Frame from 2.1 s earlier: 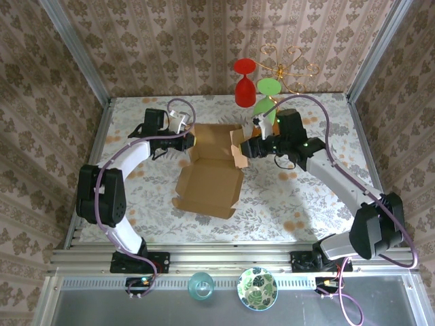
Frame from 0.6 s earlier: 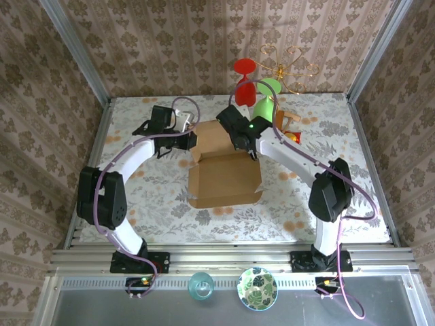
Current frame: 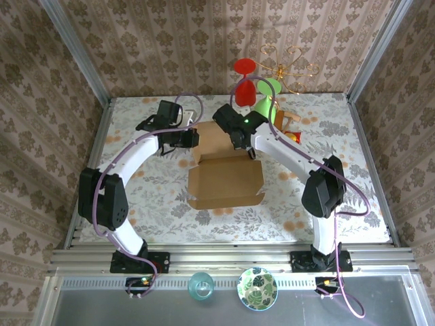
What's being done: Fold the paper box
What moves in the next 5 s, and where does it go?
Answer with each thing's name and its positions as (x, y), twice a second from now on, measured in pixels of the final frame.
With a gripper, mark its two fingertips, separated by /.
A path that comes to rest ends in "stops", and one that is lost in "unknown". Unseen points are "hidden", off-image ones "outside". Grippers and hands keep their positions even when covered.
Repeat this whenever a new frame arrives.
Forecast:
brown cardboard box: (224, 166) (226, 165) (226, 164) (227, 163) (228, 161) stops
robot's right gripper: (251, 136)/(252, 136) (250, 136)/(253, 136) (249, 137)/(255, 136) (252, 134)/(253, 134) (254, 133)/(255, 133) (255, 131)/(256, 131) (254, 131)/(255, 131) (253, 129)/(258, 128) (250, 128)/(258, 127) (254, 127)/(255, 127) (256, 127)/(257, 126)

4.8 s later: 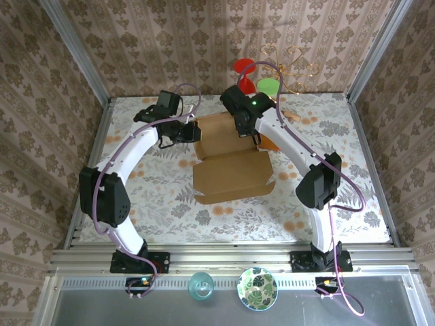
brown cardboard box: (230, 158) (229, 160) (227, 164) (224, 168) (222, 170) (224, 170) (224, 170) (221, 168) (210, 158) (206, 155) (205, 153)
robot's left gripper: (199, 137)/(200, 137) (199, 138)/(200, 138) (199, 144)/(200, 144) (202, 148)/(203, 148) (201, 149)/(202, 149) (199, 147)/(200, 147) (198, 147)/(200, 147) (191, 139)/(203, 137) (165, 147)/(175, 140) (164, 185)/(173, 174) (171, 188)/(179, 177)
robot's right gripper: (256, 127)/(257, 126) (255, 127)/(256, 126) (253, 135)/(254, 135) (253, 137)/(254, 137) (250, 140)/(252, 140) (252, 139)/(253, 139) (252, 139)/(253, 139) (252, 140)/(253, 140) (251, 141)/(253, 141) (249, 146)/(250, 147) (247, 148)/(248, 149)

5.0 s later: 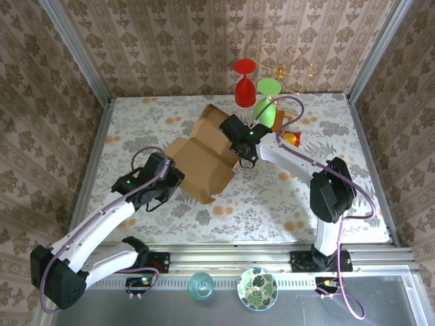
brown cardboard box: (205, 153) (203, 151) (189, 155) (193, 151) (200, 156) (201, 155) (196, 145) (193, 145) (192, 149) stops
robot's left gripper: (171, 188)/(180, 177) (174, 172)/(174, 172) (158, 147)/(158, 147) (187, 136)/(188, 136) (193, 133)/(193, 133) (194, 133)/(195, 134) (133, 125)/(142, 123) (129, 124)/(133, 118) (160, 122)/(163, 115) (161, 134)/(161, 124) (162, 139)/(160, 129)
robot's right gripper: (247, 148)/(248, 149) (244, 150)/(246, 151) (230, 154)/(245, 159) (226, 135)/(238, 129) (218, 126)/(227, 116) (218, 127)/(220, 124) (222, 135)/(222, 135) (222, 134)/(222, 134) (219, 134)/(220, 134) (216, 135)/(217, 135) (215, 133)/(216, 133)

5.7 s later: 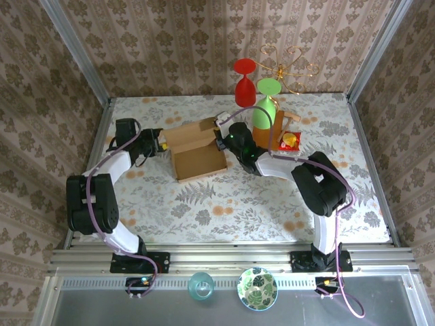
brown cardboard box: (196, 149) (198, 155) (197, 161) (196, 163) (196, 162) (195, 162) (197, 163) (198, 164) (197, 165) (195, 167) (194, 170)
robot's left gripper: (167, 142)/(166, 133) (168, 149)/(167, 141) (170, 159)/(170, 153) (171, 165)/(171, 160) (170, 170)/(171, 164) (169, 175)/(171, 168) (169, 177)/(173, 170) (172, 175)/(175, 170) (170, 171)/(171, 170) (168, 172)/(168, 172) (166, 175)/(167, 175)
robot's right gripper: (216, 127)/(217, 127) (217, 135)/(218, 135) (217, 143)/(218, 143) (217, 153)/(221, 151) (223, 155)/(231, 153) (223, 154)/(233, 154) (219, 142)/(230, 144) (214, 144)/(227, 144) (214, 149)/(227, 149) (209, 153)/(222, 154) (214, 160)/(227, 162)

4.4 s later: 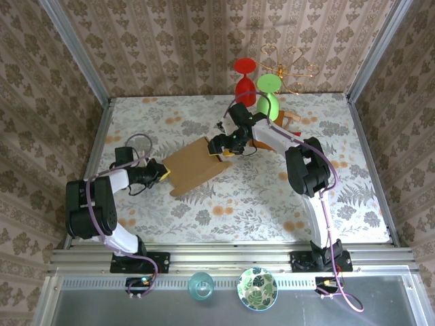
brown cardboard box: (196, 166) (194, 170) (194, 172) (193, 172) (191, 172) (191, 173) (192, 170) (201, 169) (215, 171) (229, 174) (232, 170)
robot's left gripper: (168, 172)/(169, 172) (166, 175)/(167, 175) (167, 177)/(167, 177) (167, 178)/(167, 177) (166, 178)/(166, 177) (165, 177)/(165, 177) (166, 175)/(166, 175) (159, 154)/(161, 147) (159, 165)/(162, 152) (137, 139)/(145, 124) (180, 176)/(184, 162)
robot's right gripper: (211, 153)/(224, 154) (214, 160)/(227, 162) (206, 160)/(218, 163) (199, 165)/(209, 167) (198, 165)/(206, 167) (194, 169)/(204, 173) (195, 168)/(203, 172) (201, 171)/(207, 176) (230, 166)/(233, 176) (243, 168)/(245, 178) (244, 165)/(246, 175)

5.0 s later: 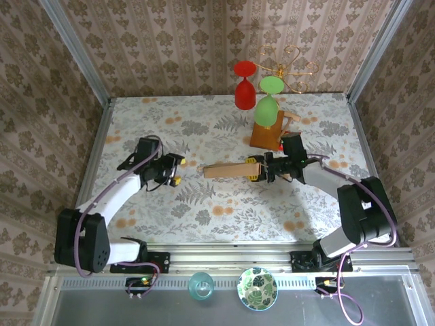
brown cardboard box: (232, 170) (228, 171) (226, 171) (226, 171) (223, 171) (212, 174) (206, 174) (204, 173) stops
robot's left gripper: (180, 176)/(183, 162) (198, 179)/(199, 163) (201, 184)/(201, 168) (207, 177)/(207, 165) (203, 178)/(202, 169) (189, 184)/(188, 175) (183, 185)/(183, 176) stops
robot's right gripper: (245, 165)/(246, 175) (238, 163)/(240, 173) (237, 164)/(240, 174) (237, 164)/(240, 174) (243, 161)/(248, 179) (258, 154)/(267, 162) (234, 165)/(249, 162) (232, 164)/(242, 162) (234, 164)/(247, 160) (236, 157)/(245, 153) (236, 160)/(242, 157)

